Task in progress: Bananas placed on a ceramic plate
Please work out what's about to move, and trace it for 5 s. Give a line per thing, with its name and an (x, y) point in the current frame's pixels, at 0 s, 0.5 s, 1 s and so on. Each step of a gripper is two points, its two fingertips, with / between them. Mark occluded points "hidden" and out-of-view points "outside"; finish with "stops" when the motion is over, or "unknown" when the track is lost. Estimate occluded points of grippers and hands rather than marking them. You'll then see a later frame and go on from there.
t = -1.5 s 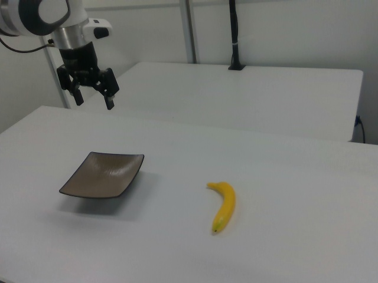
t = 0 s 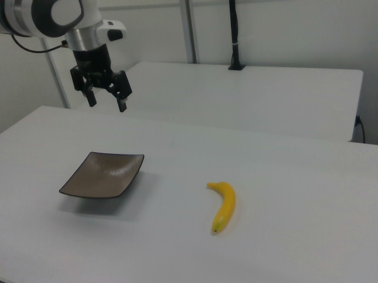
yellow banana: (227, 205) (227, 205) (227, 205) (227, 205) (227, 205) (227, 205) (227, 205) (227, 205) (226, 205) (206, 181) (180, 163)
gripper: (123, 111)/(96, 106) (159, 113)/(129, 108) (202, 141)/(169, 135) (229, 164)/(197, 159) (238, 188)/(208, 182) (245, 203)/(216, 197) (247, 215)/(219, 210) (242, 214)/(220, 210) (237, 213)/(227, 211) (232, 198)/(222, 196) (184, 164)/(173, 161)

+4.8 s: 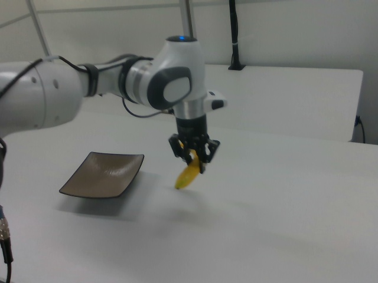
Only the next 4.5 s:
yellow banana: (193, 165) (161, 160) (129, 156) (105, 155) (105, 162) (105, 170) (105, 175) stops
gripper: (204, 174)/(194, 172) (154, 152)/(144, 148) (124, 157)/(115, 151) (105, 165)/(98, 157) (103, 175)/(99, 167) (103, 182)/(100, 174) (103, 186)/(97, 172) (107, 174)/(94, 153) (112, 145)/(91, 129) (115, 133)/(91, 123)

